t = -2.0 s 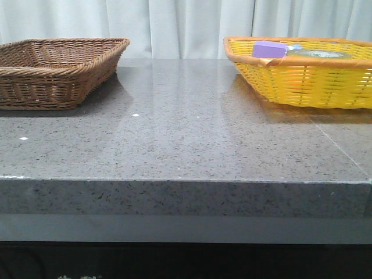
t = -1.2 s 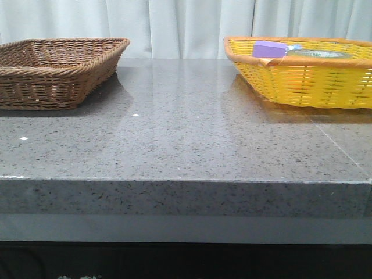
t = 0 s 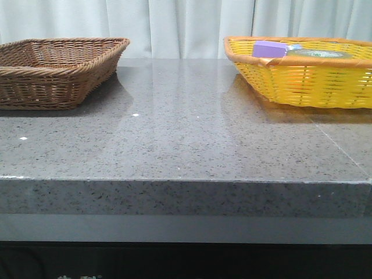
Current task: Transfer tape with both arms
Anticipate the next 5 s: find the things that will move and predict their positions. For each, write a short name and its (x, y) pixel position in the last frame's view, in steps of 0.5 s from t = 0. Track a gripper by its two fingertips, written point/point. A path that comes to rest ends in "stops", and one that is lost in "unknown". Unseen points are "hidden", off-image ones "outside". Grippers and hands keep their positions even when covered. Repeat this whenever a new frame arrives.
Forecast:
yellow tape roll: (320, 68) (320, 68) (320, 68) (320, 68) (320, 68) (320, 68) (320, 68) (320, 68) (320, 67) (327, 12) hidden
robot's right gripper: outside outside outside outside outside (344, 10)/outside (332, 43)/(362, 44) (329, 60)/(350, 60) (333, 63)/(345, 63) (345, 9)/(358, 10) outside

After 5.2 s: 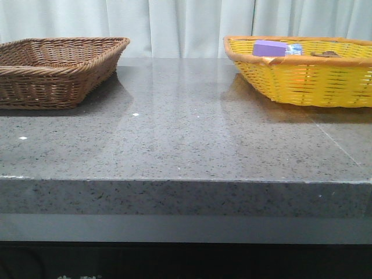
yellow tape roll: hidden (176, 11) (168, 61) (168, 78) (166, 90) stops
robot's left gripper: outside outside outside outside outside outside outside outside outside outside (127, 6)/(144, 10)
robot's right gripper: outside outside (178, 56)/(188, 54) (178, 64)/(188, 62) (178, 56)/(190, 53) outside outside outside stops

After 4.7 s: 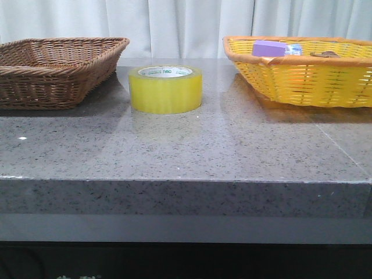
yellow tape roll: (166, 90) (166, 90) (166, 90) (165, 91) hidden hidden (23, 0) (33, 30) (42, 60) (43, 63) (44, 66)
robot's left gripper: outside (137, 28)/(153, 34) (140, 70)/(154, 77) (147, 80)/(153, 82) (147, 53)/(153, 55) outside outside (11, 38)/(18, 39) (17, 54)/(27, 56) outside/(17, 4) outside

